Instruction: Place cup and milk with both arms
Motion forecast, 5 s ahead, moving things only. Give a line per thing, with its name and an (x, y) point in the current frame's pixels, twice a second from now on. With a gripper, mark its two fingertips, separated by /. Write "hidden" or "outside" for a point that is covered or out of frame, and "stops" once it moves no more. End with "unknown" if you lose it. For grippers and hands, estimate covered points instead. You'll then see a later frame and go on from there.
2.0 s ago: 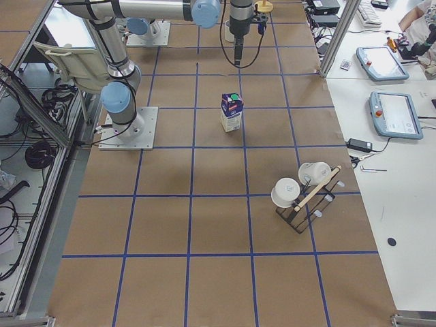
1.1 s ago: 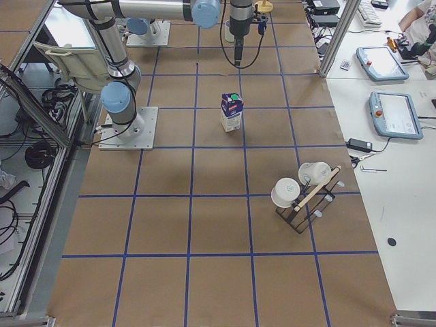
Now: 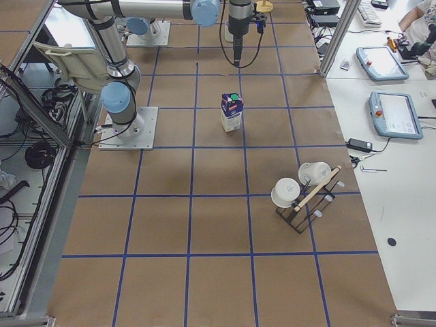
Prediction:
white cup: (231, 32) (231, 32) (231, 32) (231, 32) hidden hidden hidden hidden hidden (260, 59) (260, 61)
left gripper: (236, 65)/(236, 61) (237, 66)/(237, 62) (237, 67)/(237, 62) (237, 74)/(237, 69) (236, 82)/(235, 77) (237, 88)/(234, 83) (237, 93)/(233, 88) (238, 97)/(233, 92) (238, 100)/(233, 95) stops
right gripper: outside outside outside outside outside outside outside (246, 36)/(243, 33) (251, 42)/(248, 39) (259, 51)/(256, 48) (263, 58)/(260, 55)

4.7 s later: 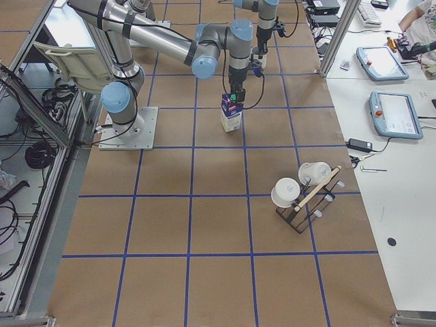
blue and white milk carton: (232, 112) (232, 112) (233, 111) (240, 104) (246, 98) (254, 89) (264, 76) (264, 75) (264, 73) stops
left gripper: (240, 102)/(233, 97) (239, 102)/(233, 97) (241, 100)/(235, 96) (246, 94)/(241, 89) (252, 87)/(248, 83) (260, 78)/(256, 74) (270, 65)/(266, 61) (270, 64)/(267, 59) (270, 62)/(267, 57) stops
right gripper: (262, 55)/(260, 52) (263, 60)/(261, 57) (264, 64)/(262, 61) (264, 64)/(262, 61) (264, 64)/(262, 61) (264, 64)/(262, 61) outside outside outside outside outside

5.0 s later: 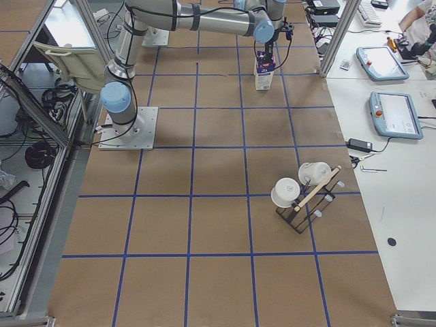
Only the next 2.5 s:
left gripper: (269, 60)/(268, 55) (270, 57)/(268, 52) (267, 56)/(266, 51) (258, 58)/(257, 53) (248, 60)/(248, 55) (243, 61)/(243, 56)

